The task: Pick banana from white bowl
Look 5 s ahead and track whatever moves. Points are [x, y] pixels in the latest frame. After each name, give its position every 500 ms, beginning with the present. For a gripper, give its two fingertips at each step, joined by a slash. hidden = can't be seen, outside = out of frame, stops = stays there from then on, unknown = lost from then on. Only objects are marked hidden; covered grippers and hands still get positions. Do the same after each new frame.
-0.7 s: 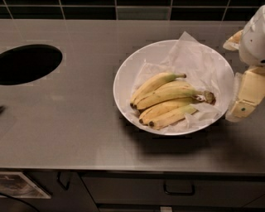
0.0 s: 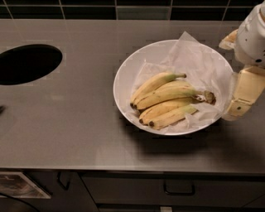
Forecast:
yellow banana with thick dark stem: [172, 95] [172, 95] [172, 95] [172, 95] [172, 95] [172, 95] [172, 95] [172, 95] [172, 93] [174, 91] [179, 87]
robot gripper: [220, 46]/[226, 118] [197, 50]/[204, 111] [182, 59]/[186, 102] [176, 66]/[180, 98] [173, 71]/[177, 98] [172, 76]/[175, 100] [170, 82]/[173, 102] [169, 84]/[173, 99] [170, 82]/[173, 96] [172, 77]/[176, 93] [174, 72]/[179, 90]

